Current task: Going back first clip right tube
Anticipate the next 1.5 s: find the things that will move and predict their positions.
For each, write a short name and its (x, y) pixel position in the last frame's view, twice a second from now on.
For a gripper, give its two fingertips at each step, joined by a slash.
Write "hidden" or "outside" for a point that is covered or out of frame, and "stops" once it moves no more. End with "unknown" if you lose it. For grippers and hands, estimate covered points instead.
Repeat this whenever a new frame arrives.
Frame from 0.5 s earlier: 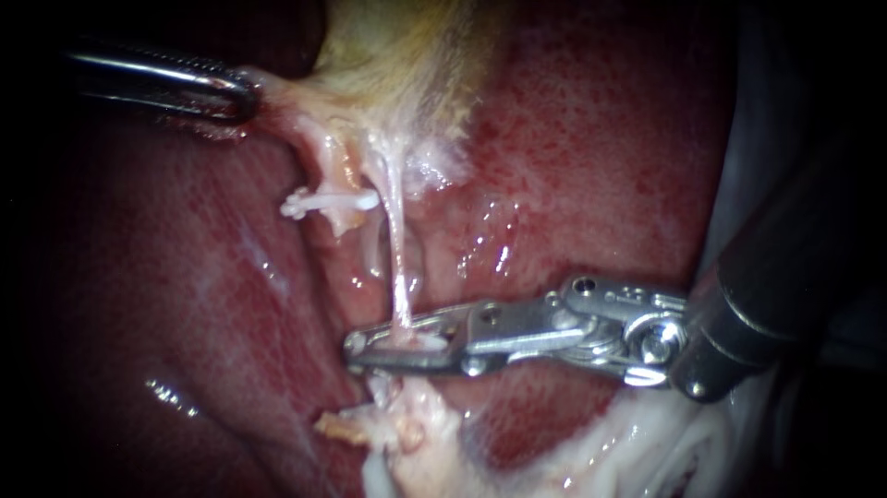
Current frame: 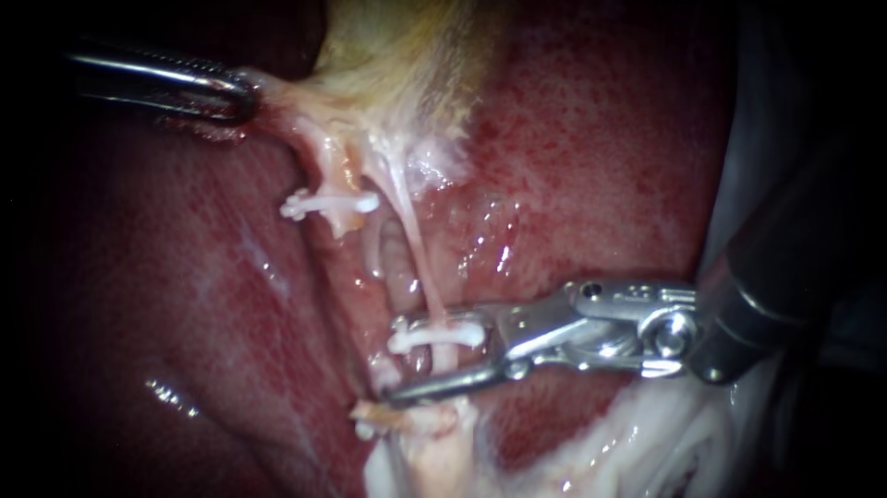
white surgical clip: (435, 336) (413, 335) (421, 337) (425, 339)
yellowish gallbladder with tubes: (389, 80) (388, 80) (404, 89) (413, 94)
left gripper: (255, 90)/(251, 111) (254, 91)/(249, 112) (278, 115)/(273, 135) (292, 129)/(287, 149)
right gripper: (398, 324)/(378, 398) (477, 264)/(475, 351) (522, 239)/(521, 331) (549, 224)/(549, 320)

